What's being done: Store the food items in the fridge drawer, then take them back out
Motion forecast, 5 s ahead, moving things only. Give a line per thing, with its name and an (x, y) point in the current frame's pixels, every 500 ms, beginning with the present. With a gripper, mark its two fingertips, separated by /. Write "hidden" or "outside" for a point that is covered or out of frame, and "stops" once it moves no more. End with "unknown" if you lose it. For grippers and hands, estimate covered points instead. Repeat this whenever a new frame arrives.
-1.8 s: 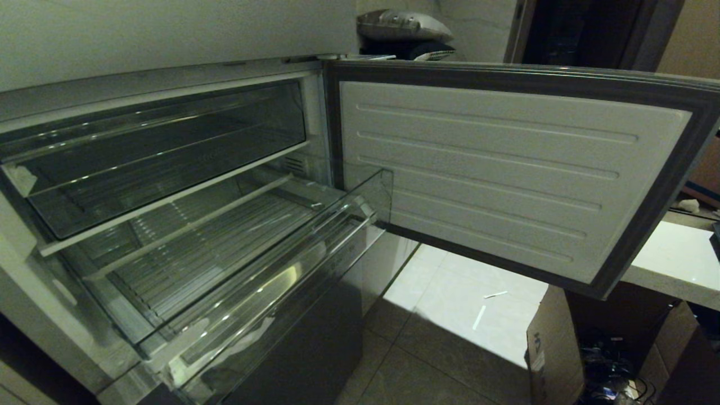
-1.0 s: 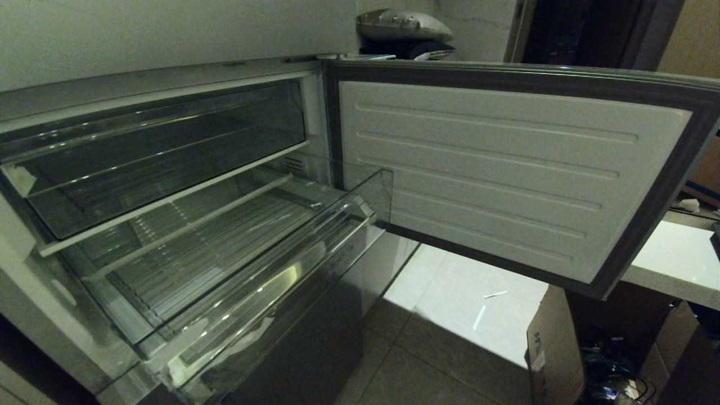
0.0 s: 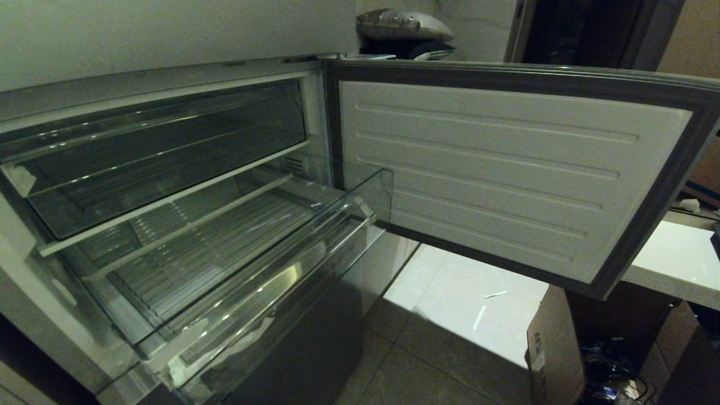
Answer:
round brown bread roll: hidden hidden hidden hidden (710, 314) (694, 332) (693, 335) (696, 322) (701, 283) (670, 234) (615, 204)
robot's right gripper: outside outside outside outside (694, 320)/outside (675, 339)/(715, 333) (675, 341)/(716, 335) (676, 339)/(716, 334) (685, 300)/outside (648, 230)/(675, 217) (596, 196)/(615, 192)

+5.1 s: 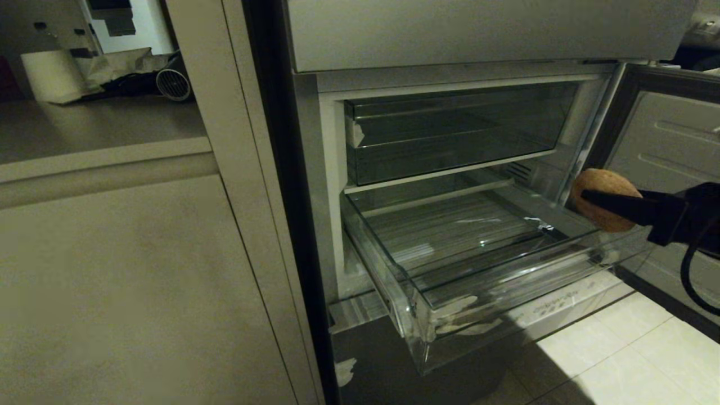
round brown bread roll: (608, 200) (563, 190) (542, 198) (580, 240) (602, 250) stops
robot's right gripper: (589, 195)/(608, 191) (545, 185)/(565, 183) (529, 176)/(556, 173) (532, 174)/(560, 172) (619, 201)/(621, 201) outside outside outside outside outside outside

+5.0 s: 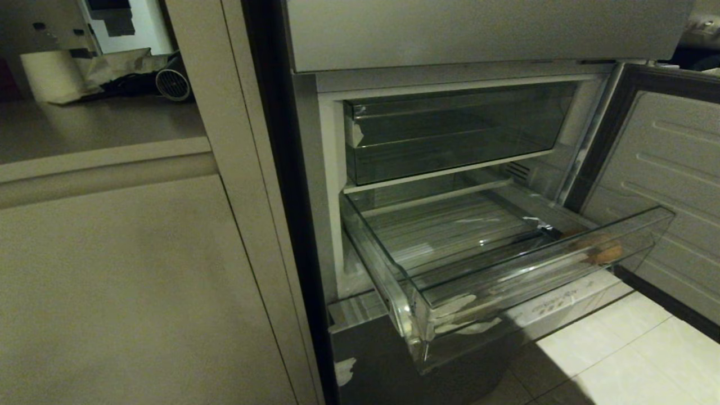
round brown bread roll: (602, 250) (507, 229) (398, 215) (303, 222) (288, 224) stops

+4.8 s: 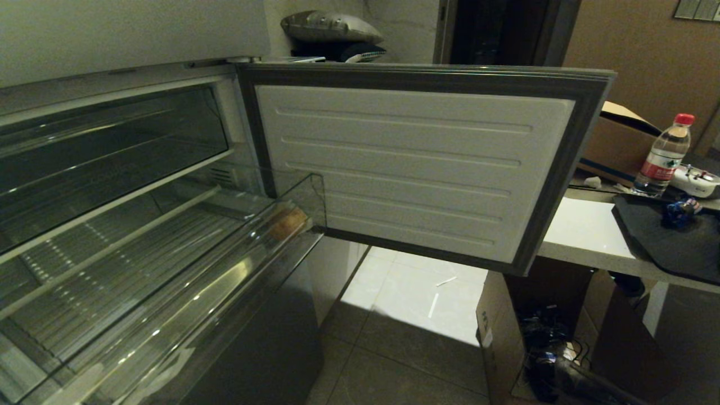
round brown bread roll: (288, 224) (288, 224) (288, 224) (288, 224) (288, 224) (288, 224) (288, 224) (288, 224) (288, 224) (288, 224) (339, 220)
robot's right gripper: outside outside outside outside outside outside outside (704, 373)/outside outside outside outside

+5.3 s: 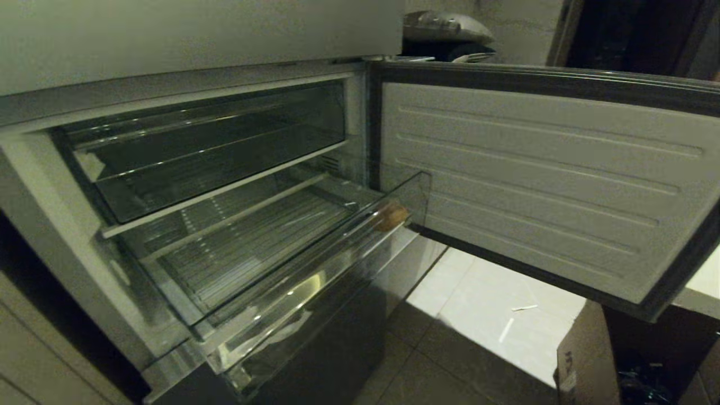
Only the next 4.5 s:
round brown bread roll: (390, 217) (502, 229) (612, 254) (657, 267) stops
green bell pepper: hidden hidden hidden hidden hidden hidden (562, 255) (541, 260) stops
robot's right gripper: outside outside outside outside outside (611, 182)/(650, 180) (569, 182)/(611, 181) (577, 187)/(610, 186) (672, 252)/(674, 252) (683, 332)/(684, 332)

